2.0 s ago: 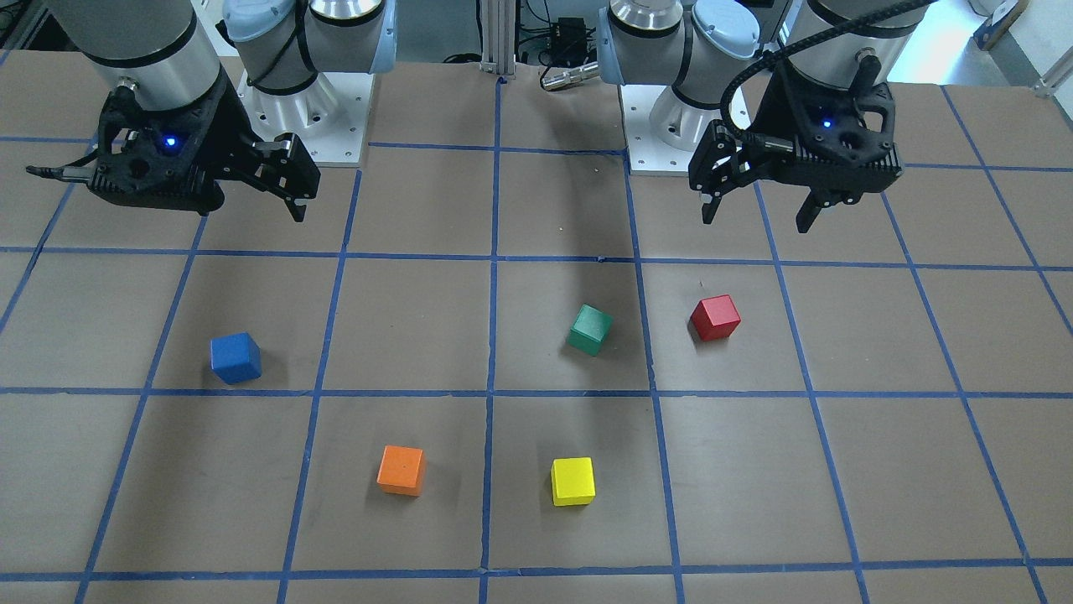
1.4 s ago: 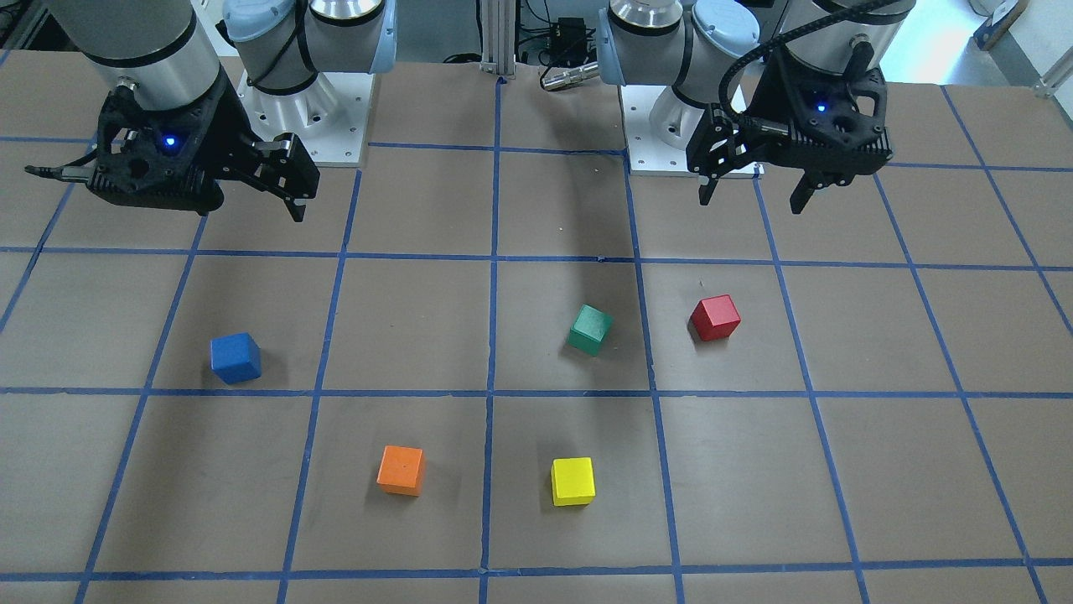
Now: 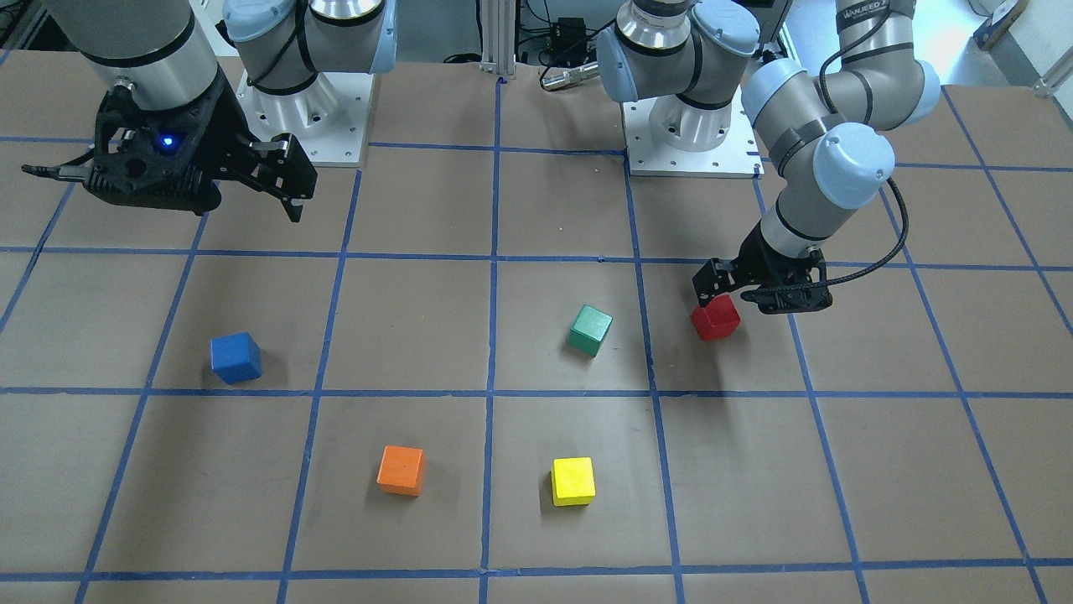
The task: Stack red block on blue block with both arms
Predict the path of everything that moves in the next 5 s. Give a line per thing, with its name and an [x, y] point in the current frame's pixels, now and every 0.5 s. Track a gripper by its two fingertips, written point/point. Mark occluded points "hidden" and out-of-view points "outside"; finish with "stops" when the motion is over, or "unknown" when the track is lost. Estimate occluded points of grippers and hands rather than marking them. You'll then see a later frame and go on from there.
red block: [716, 317] [716, 317] [674, 329] [601, 349] [538, 366] [493, 375] [475, 381] stops
robot's left gripper: [756, 298]/[703, 302] [738, 311]/[689, 315] [732, 321]/[701, 323] [662, 352]/[626, 352] [544, 359]/[507, 355] [502, 374]/[466, 370] [500, 385]/[455, 379] [539, 397]/[471, 389] [681, 351]/[602, 337] [772, 254]/[688, 243] [783, 232]/[700, 225]
robot's right gripper: [296, 216]/[210, 210] [295, 216]/[208, 210] [294, 217]/[207, 210] [294, 216]/[207, 210] [289, 217]/[201, 210] [283, 219]/[195, 211] [272, 221]/[184, 212] [272, 226]/[184, 217] [279, 265]/[193, 256] [347, 352]/[265, 348] [442, 376]/[369, 372]

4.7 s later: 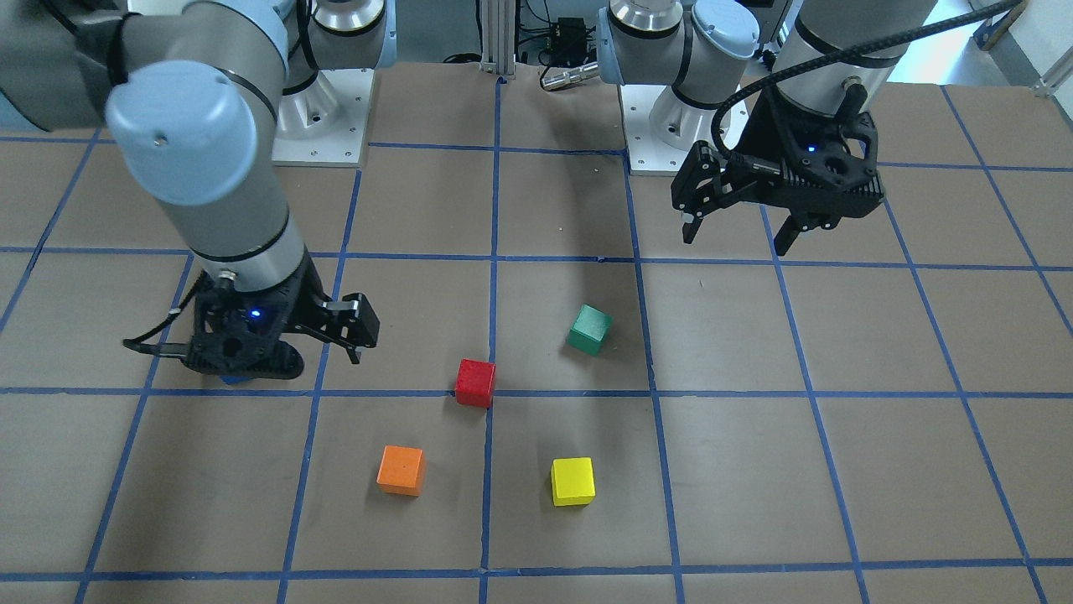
red block: [474, 383] [474, 383] [474, 383] [474, 383] [474, 383] [474, 383] [421, 373] [334, 357] [247, 341] [226, 338] [224, 340]
robot's left gripper: [782, 245]/[698, 236] [779, 225]/[697, 218] [774, 213]/[692, 208] [791, 210]/[706, 207] [792, 222]/[706, 219] stops
robot's right gripper: [385, 366]/[307, 361] [460, 377]/[390, 374] [483, 387]/[417, 387] [501, 389]/[439, 390] [501, 383]/[442, 384] [493, 383]/[457, 382] [470, 388]/[432, 385] [377, 366]/[336, 363] [272, 342]/[230, 345] [239, 341]/[198, 349] [241, 345]/[202, 354]

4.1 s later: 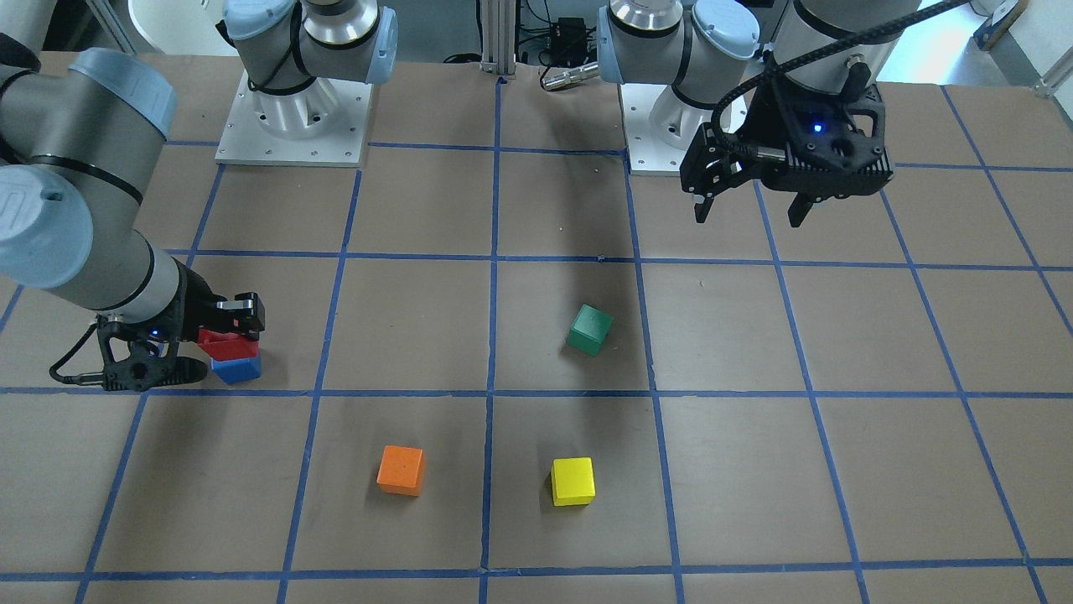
robot's right gripper: [259, 336]/[217, 341] [237, 344]/[197, 352] [242, 344]/[203, 353] [247, 339]/[208, 348] [247, 339]/[209, 348] [245, 342]/[206, 351] [244, 344]/[204, 353] [250, 338]/[184, 352] [218, 314]/[143, 327] [201, 256]/[115, 265] [236, 242]/[148, 241]

